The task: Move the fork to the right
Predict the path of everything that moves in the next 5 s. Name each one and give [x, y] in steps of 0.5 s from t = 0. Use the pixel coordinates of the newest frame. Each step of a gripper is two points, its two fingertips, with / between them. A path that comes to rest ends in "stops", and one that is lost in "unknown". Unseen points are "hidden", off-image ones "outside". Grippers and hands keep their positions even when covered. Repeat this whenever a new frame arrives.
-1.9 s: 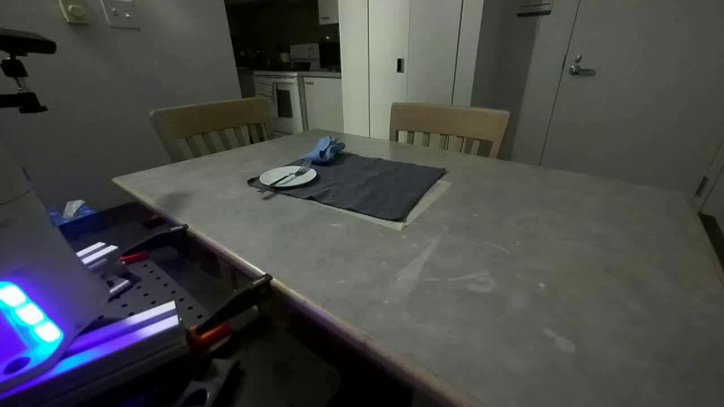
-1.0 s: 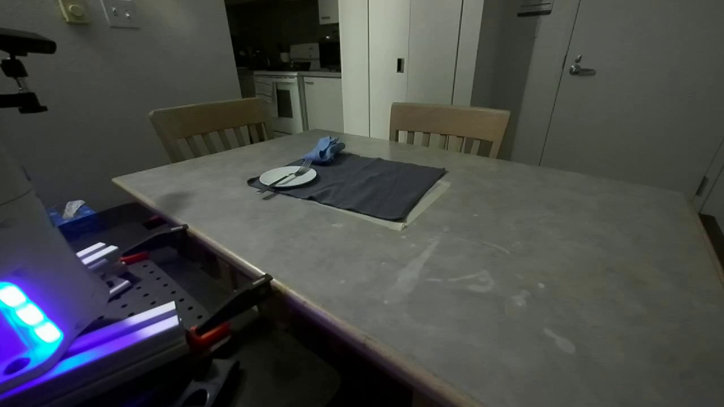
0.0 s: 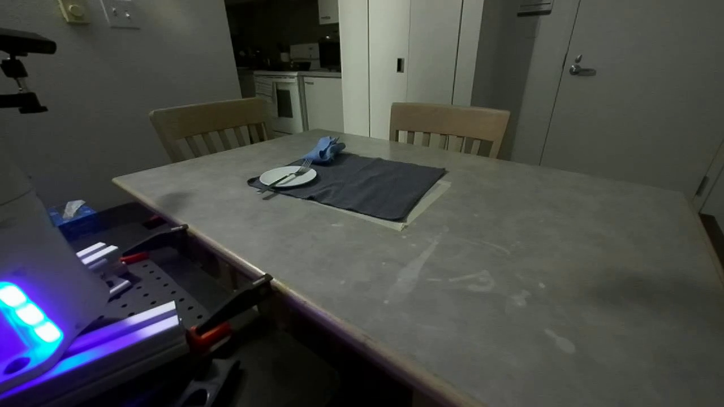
gripper: outside outside/[241, 2] [287, 24]/[241, 27] [277, 37]/[235, 33] [282, 53]/[242, 48] [286, 66]/[249, 61] [300, 94]/[264, 88] [306, 101]/[271, 95] [301, 121]/[268, 113] [306, 140]/[273, 133] [307, 141]/[274, 136]

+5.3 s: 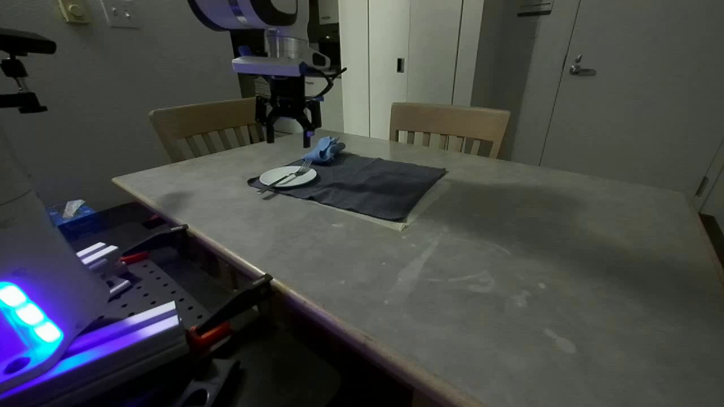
small white plate: [287, 176] [287, 176] [287, 176] [287, 176] [287, 176] [287, 176] [287, 176] [288, 176] [294, 176] [297, 176] [302, 178]
gripper: [306, 146]/[273, 142] [305, 161]/[272, 160] [308, 166]/[274, 165] [303, 169]/[271, 168] [308, 171]/[278, 171] [310, 171]/[280, 171] [306, 176]/[277, 175] [300, 175]/[278, 175] [289, 175]/[284, 175] [289, 175]/[287, 175] [294, 177]/[291, 177]

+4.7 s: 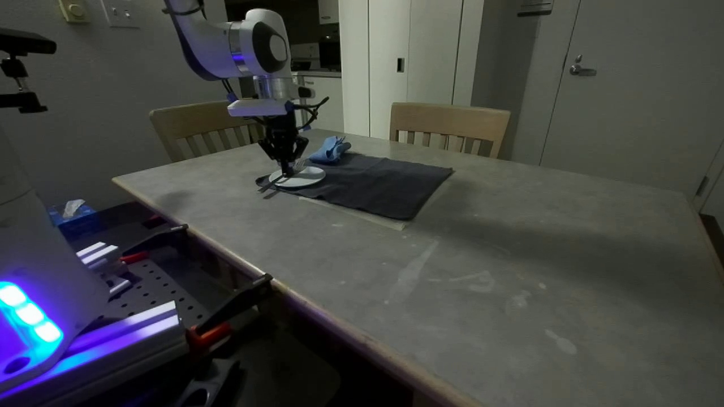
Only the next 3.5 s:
metal fork: [284, 176] [291, 180] [300, 184] [309, 173] [331, 154] [356, 148] [362, 170] [363, 183]
gripper: [290, 175]/[287, 175] [297, 178]/[295, 178] [308, 184]/[306, 184] [313, 170]/[311, 170] [338, 149]/[335, 150] [364, 145]/[361, 145] [369, 170]/[366, 171] [370, 183]/[364, 183]

